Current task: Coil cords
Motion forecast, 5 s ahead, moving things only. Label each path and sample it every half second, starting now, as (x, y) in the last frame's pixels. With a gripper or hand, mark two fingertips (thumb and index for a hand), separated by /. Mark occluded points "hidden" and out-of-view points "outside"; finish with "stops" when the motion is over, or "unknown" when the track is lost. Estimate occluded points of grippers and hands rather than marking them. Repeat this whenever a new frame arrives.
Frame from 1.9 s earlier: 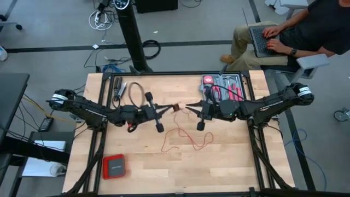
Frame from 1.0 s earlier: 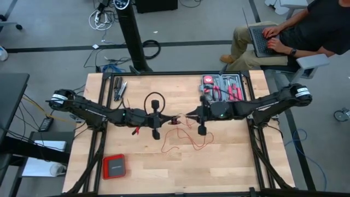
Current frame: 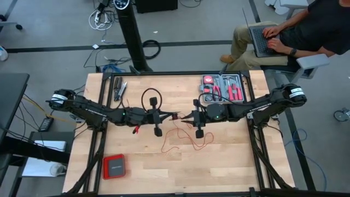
small black wire spool: (174, 117) (175, 117) (175, 117) (176, 116) (177, 113) (177, 112) (176, 112) (175, 111) (174, 110) stops
hand on the left: (267, 37)/(264, 36) (267, 37)/(263, 36) (267, 37)/(263, 36) (270, 38)/(266, 36) (272, 38)/(268, 36) (272, 38)/(268, 37) (273, 38)/(269, 37) (273, 38)/(269, 38) (274, 38)/(270, 38) stops
hand on the right: (272, 39)/(267, 42) (272, 39)/(267, 42) (272, 39)/(267, 42) (272, 39)/(267, 42) (272, 39)/(266, 43) (304, 16)/(305, 17) (325, 1)/(331, 0) (324, 1)/(330, 0) (322, 1)/(327, 0) (321, 2)/(324, 0) (321, 2)/(324, 0)

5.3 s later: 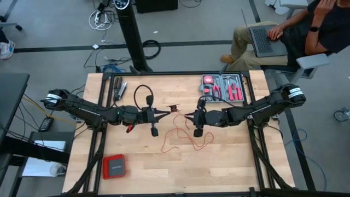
small black wire spool: (173, 108) (173, 108) (174, 107) (173, 108) (172, 113) (173, 121) (174, 125) (174, 123) (173, 121) (173, 122) (174, 125)
robot's left gripper: (170, 113)/(170, 113) (170, 113)/(170, 113) (170, 112)/(170, 112) (170, 113)/(170, 113) (168, 113)/(168, 113) (168, 123)/(168, 123) (169, 131)/(169, 131) (170, 127)/(170, 127) (168, 122)/(168, 122) (169, 126)/(169, 126) (169, 127)/(169, 127)
robot's right gripper: (185, 116)/(185, 115) (185, 115)/(185, 114) (183, 113)/(183, 111) (184, 110)/(184, 110) (185, 111)/(185, 111) (180, 105)/(180, 105) (178, 100)/(178, 100) (186, 113)/(186, 113) (200, 124)/(200, 124) (193, 102)/(193, 102) (179, 107)/(179, 107)

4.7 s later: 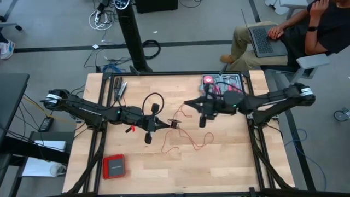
small black wire spool: (174, 124) (174, 125) (174, 123) (174, 121) (174, 127) (174, 123) (174, 117) (172, 110) (170, 109) (171, 115) (171, 119)
robot's left gripper: (169, 126)/(169, 126) (170, 127)/(170, 127) (170, 126)/(170, 126) (169, 124)/(169, 124) (169, 130)/(169, 130) (170, 130)/(170, 130) (171, 124)/(171, 124) (167, 113)/(167, 113) (168, 107)/(168, 107) (169, 119)/(169, 119) (164, 124)/(164, 124)
robot's right gripper: (184, 102)/(184, 102) (183, 108)/(183, 107) (195, 121)/(195, 121) (201, 130)/(201, 130) (185, 101)/(185, 101) (173, 109)/(173, 109) (175, 113)/(175, 113) (185, 115)/(185, 115) (196, 117)/(196, 117) (206, 122)/(206, 122) (211, 140)/(210, 140)

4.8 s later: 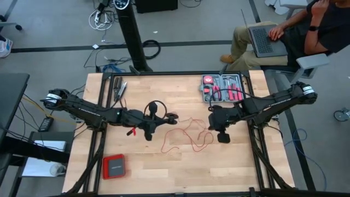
small black wire spool: (172, 118) (170, 120) (168, 122) (166, 118) (163, 115) (159, 115) (160, 117) (163, 127) (168, 142) (170, 140) (172, 129)
thin red cord: (190, 136) (191, 138) (193, 140) (193, 140) (194, 141) (196, 142) (197, 142) (195, 138) (189, 125) (186, 128) (186, 134)
robot's left gripper: (167, 122)/(167, 122) (162, 125)/(162, 125) (163, 125)/(163, 125) (162, 123)/(162, 123) (159, 119)/(159, 119) (156, 118)/(156, 118) (156, 118)/(156, 118) (158, 133)/(158, 133) (163, 143)/(163, 143) (165, 142)/(165, 142) (168, 131)/(168, 131)
robot's right gripper: (209, 130)/(209, 130) (212, 146)/(212, 146) (210, 131)/(210, 130) (214, 132)/(214, 132) (219, 150)/(219, 150) (229, 153)/(229, 153) (230, 152)/(230, 152) (212, 122)/(212, 122) (197, 100)/(197, 100) (189, 108)/(189, 106) (189, 123)/(188, 117)

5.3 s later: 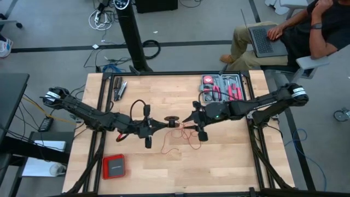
small black wire spool: (172, 121) (172, 120) (172, 125) (172, 134) (171, 129) (173, 130) (177, 124) (176, 123) (176, 122) stops
robot's left gripper: (168, 125)/(168, 125) (168, 124)/(168, 124) (168, 124)/(168, 124) (167, 136)/(167, 136) (165, 132)/(165, 132) (167, 131)/(167, 131) (171, 125)/(171, 125) (171, 124)/(171, 124) (170, 124)/(170, 124) (169, 120)/(169, 120) (170, 120)/(170, 120)
robot's right gripper: (184, 128)/(183, 123) (179, 127)/(178, 122) (180, 124)/(180, 123) (179, 121)/(179, 121) (175, 116)/(175, 116) (174, 117)/(174, 117) (174, 117)/(174, 117) (174, 117)/(174, 117) (186, 118)/(186, 118) (193, 124)/(193, 124) (183, 120)/(183, 120)

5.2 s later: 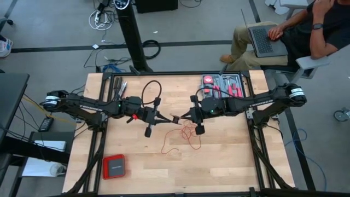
small black wire spool: (176, 119) (176, 121) (176, 122) (176, 123) (176, 123) (176, 124) (177, 126) (178, 128) (177, 131) (177, 128) (177, 126)
robot's left gripper: (170, 122)/(170, 122) (170, 123)/(170, 123) (170, 124)/(170, 124) (170, 124)/(170, 124) (170, 125)/(170, 125) (170, 125)/(170, 125) (171, 123)/(171, 123) (172, 129)/(172, 129) stops
robot's right gripper: (181, 118)/(181, 117) (183, 121)/(183, 118) (184, 124)/(184, 121) (186, 124)/(185, 122) (187, 124)/(186, 122) (186, 123)/(186, 123) (184, 122)/(184, 122) (179, 113)/(179, 113) (174, 114)/(174, 114) (173, 120)/(173, 120) (171, 116)/(171, 116)

